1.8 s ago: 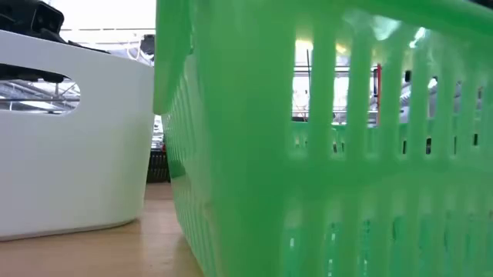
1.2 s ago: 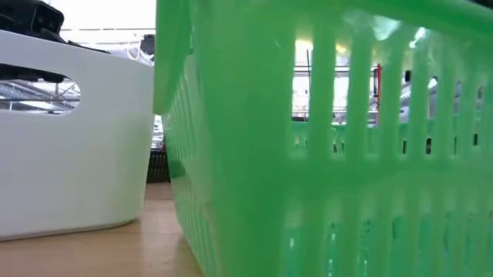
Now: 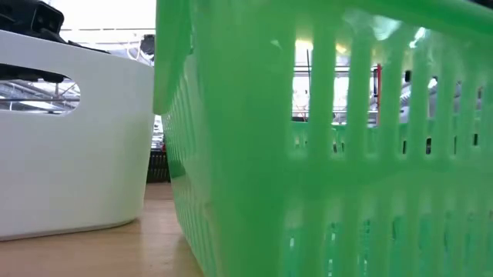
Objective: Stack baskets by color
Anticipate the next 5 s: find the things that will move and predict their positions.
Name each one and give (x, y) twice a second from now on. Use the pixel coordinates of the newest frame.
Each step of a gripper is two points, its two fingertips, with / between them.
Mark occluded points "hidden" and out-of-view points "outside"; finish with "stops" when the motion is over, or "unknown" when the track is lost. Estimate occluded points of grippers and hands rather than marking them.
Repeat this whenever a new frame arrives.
robot's left gripper: (107, 54)/(104, 53) (107, 54)/(104, 53) (107, 54)/(104, 53) (107, 54)/(104, 53) (107, 54)/(104, 53) (107, 48)/(104, 46) (104, 18)/(104, 18) outside outside outside outside
robot's right gripper: (385, 63)/(385, 63) (385, 63)/(385, 63) (385, 63)/(385, 63) (385, 63)/(385, 63) (385, 63)/(385, 63) (385, 63)/(385, 63) (385, 59)/(385, 59) (385, 57)/(385, 57) (382, 44)/(382, 44) outside outside

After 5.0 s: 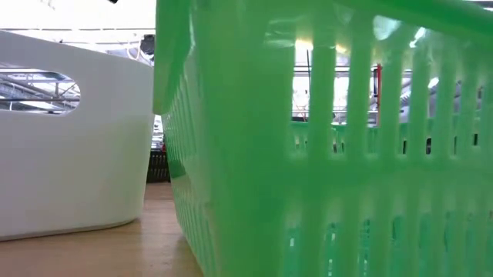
small green basket: hidden hidden hidden hidden hidden hidden hidden (88, 79) (157, 63) (193, 55) hidden
robot's left gripper: outside (89, 51)/(77, 45) (50, 73)/(26, 66) (4, 102)/outside outside outside (13, 103)/(12, 103) (93, 53)/(92, 53) (150, 40)/(150, 40) (203, 17)/(202, 17) (224, 29)/(224, 28)
robot's right gripper: outside (329, 2)/(329, 2) (330, 25)/(330, 25) (328, 23)/(328, 23) (330, 24)/(330, 24) (329, 13)/(329, 13) (327, 10)/(327, 10) (328, 11)/(328, 11) (335, 24)/(335, 24) (348, 30)/(348, 30) (353, 32)/(353, 32)

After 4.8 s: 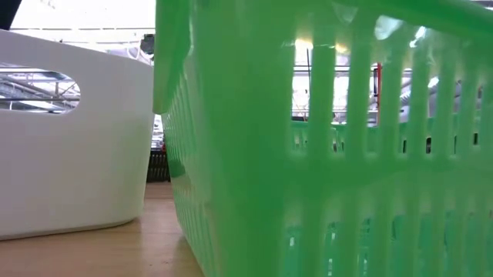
small green basket: hidden hidden (254, 71) (262, 83) (268, 103) (268, 105) hidden hidden hidden hidden hidden
robot's left gripper: (218, 23)/(218, 23) (231, 31)/(231, 31) (251, 47)/(251, 47) (259, 71)/(259, 71) (262, 87)/(263, 87) (259, 87)/(260, 87) (258, 93)/(259, 93) (260, 88)/(261, 89) (258, 81)/(259, 83) (251, 82)/(251, 83) (203, 10)/(202, 7)
robot's right gripper: (353, 32)/(353, 32) (355, 34)/(355, 34) (359, 35)/(359, 35) (361, 33)/(361, 33) (361, 33)/(361, 33) (361, 33)/(361, 33) (361, 33)/(361, 33) (362, 33)/(362, 33) (360, 16)/(360, 16) (365, 16)/(365, 16) (353, 11)/(353, 11)

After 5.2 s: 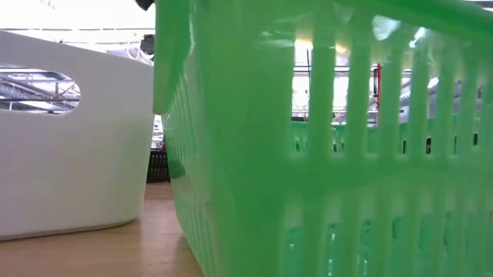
robot's left gripper: (185, 6)/(184, 3) (164, 41)/(163, 38) (158, 40)/(155, 37) stops
robot's right gripper: (341, 3)/(341, 4) (322, 29)/(321, 33) (340, 84)/(342, 84) (352, 112)/(352, 111) (364, 124)/(361, 122) (389, 131)/(382, 130) (396, 143)/(387, 141) (391, 149)/(381, 147) (386, 150)/(385, 150) (382, 144)/(382, 144) (373, 100)/(373, 100)

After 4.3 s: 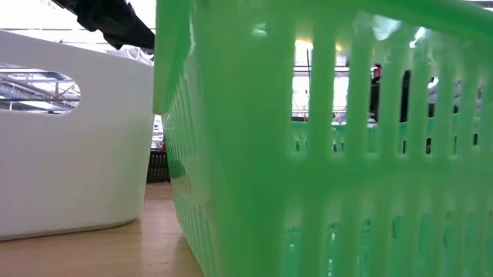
dark brown basket: hidden hidden hidden (379, 89) (372, 74) (381, 85) (390, 100) (392, 114) (393, 130) hidden hidden
robot's left gripper: (158, 43)/(156, 40) (159, 42)/(157, 39) (159, 42)/(157, 39) (159, 42)/(157, 39) (160, 39)/(158, 36) (155, 34)/(153, 30) (152, 32)/(149, 27) (151, 30)/(149, 26) stops
robot's right gripper: (383, 149)/(383, 149) (377, 120)/(377, 120) (375, 82)/(375, 82) (373, 33)/(373, 33) outside outside (386, 41)/(385, 41) (386, 66)/(386, 66) (380, 90)/(380, 89) (384, 96)/(379, 94) (411, 92)/(398, 90)

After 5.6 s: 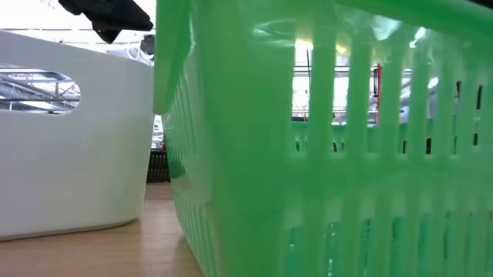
white plastic basket with handle slots: (62, 138) (62, 138) (62, 138) (62, 138) (62, 138) (58, 137) (39, 127) (21, 117) (60, 64) (93, 56) (109, 54)
robot's left gripper: (149, 23)/(146, 18) (149, 23)/(146, 18) (145, 12)/(141, 5) outside outside outside outside outside (105, 62)/(105, 62) (168, 47)/(168, 47) (175, 46)/(175, 46)
robot's right gripper: (459, 127)/(450, 124) (463, 93)/(456, 93) (440, 32)/(434, 34) outside outside outside outside outside outside outside (168, 19)/(169, 11)

